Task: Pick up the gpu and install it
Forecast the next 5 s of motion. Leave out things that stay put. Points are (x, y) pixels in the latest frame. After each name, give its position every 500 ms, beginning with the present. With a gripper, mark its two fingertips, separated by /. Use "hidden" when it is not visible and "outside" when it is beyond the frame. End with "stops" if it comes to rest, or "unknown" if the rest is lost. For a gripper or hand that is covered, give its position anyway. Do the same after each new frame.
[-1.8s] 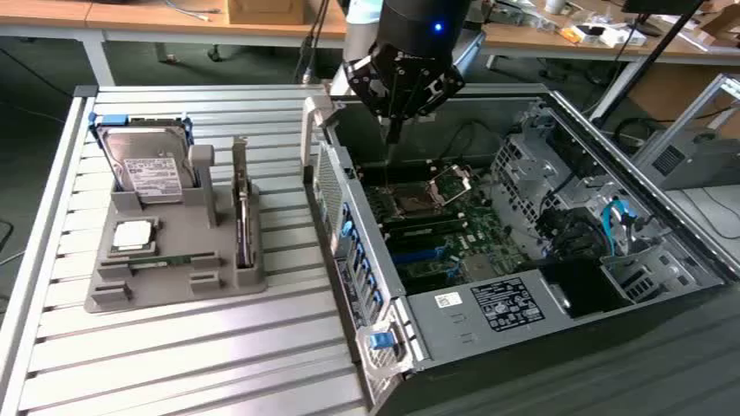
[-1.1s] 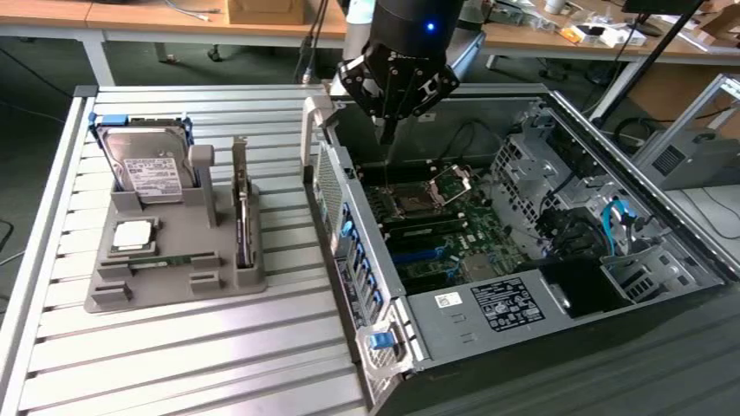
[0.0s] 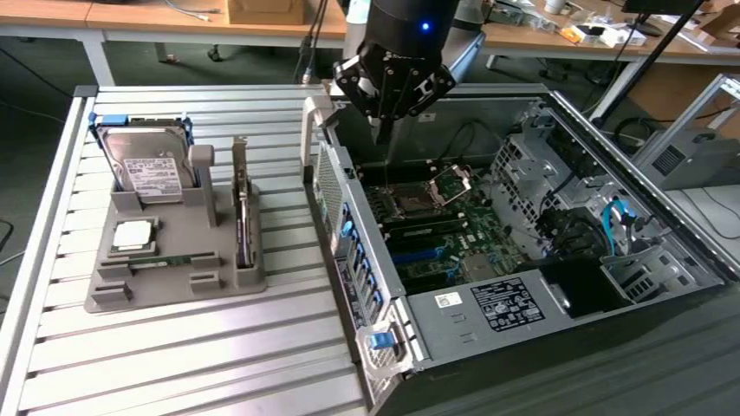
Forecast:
gripper: (380, 139)/(379, 139) (378, 139)/(377, 139) (376, 139)/(376, 139) (374, 139)/(374, 139) (372, 140)/(372, 140) (370, 140)/(370, 140) (368, 140)/(368, 140) (367, 140)/(366, 140) stops

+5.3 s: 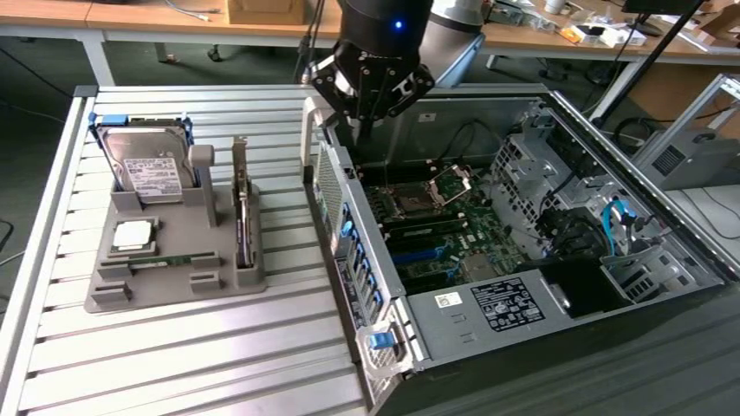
gripper: (361, 140)/(360, 140) (359, 140)/(358, 140) (358, 140)/(357, 140) (356, 141)/(355, 141) (353, 141)/(353, 141) (351, 141)/(351, 141) (349, 141)/(348, 141) (347, 141)/(347, 141) stops

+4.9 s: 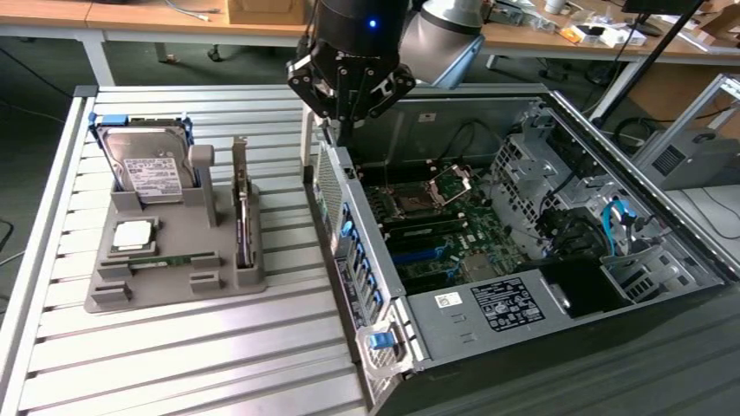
gripper: (342, 141)/(341, 141) (339, 142)/(338, 142) (336, 142)/(335, 142) (333, 142)/(333, 142) (330, 142)/(329, 142) (327, 142)/(327, 142) (324, 142)/(324, 142) (321, 143)/(321, 143) (318, 143)/(318, 143) stops

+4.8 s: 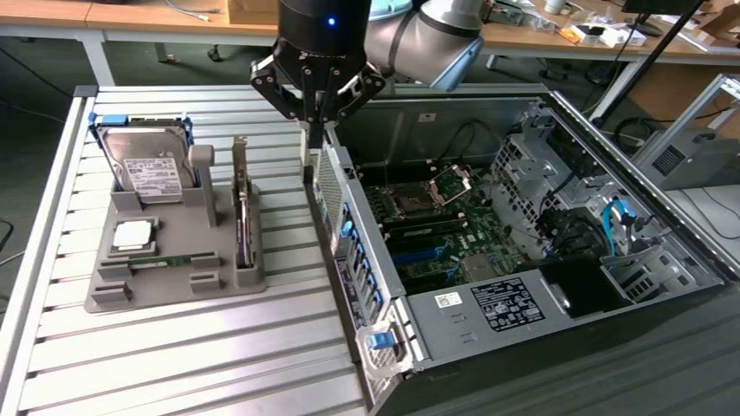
gripper: (314, 143)/(314, 143) (312, 143)/(311, 143) (309, 143)/(309, 143) (307, 143)/(306, 143) (305, 144)/(304, 144) (303, 144)/(302, 144) (302, 144)/(301, 144) (300, 144)/(300, 144) stops

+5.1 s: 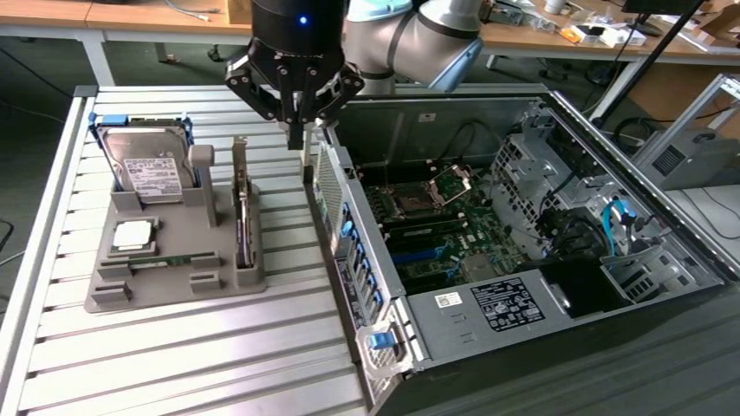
gripper: (295, 144)/(294, 144) (292, 144)/(292, 144) (289, 144)/(289, 144) (287, 145)/(286, 145) (284, 145)/(284, 145) (281, 145)/(280, 145) (278, 145)/(277, 145) (274, 145)/(273, 145) (268, 146)/(267, 146) (265, 146)/(264, 146) (261, 146)/(261, 146)

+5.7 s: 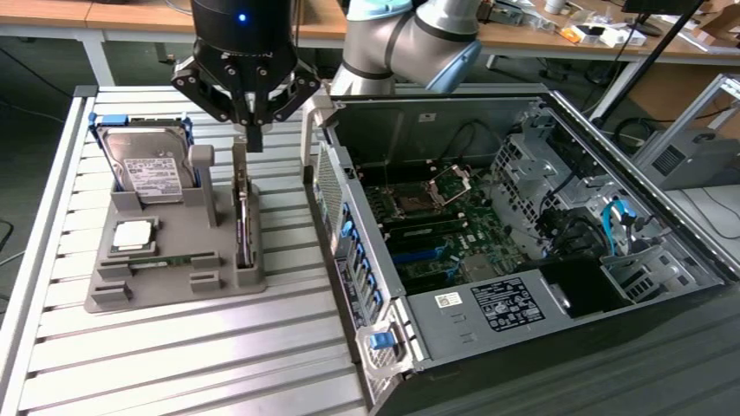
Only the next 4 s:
gripper: (255, 147)/(255, 147) (251, 147)/(250, 147) (247, 147)/(247, 147) (245, 147)/(245, 147) (245, 147)/(245, 147) (245, 147)/(245, 147) (256, 147)/(234, 147) stops

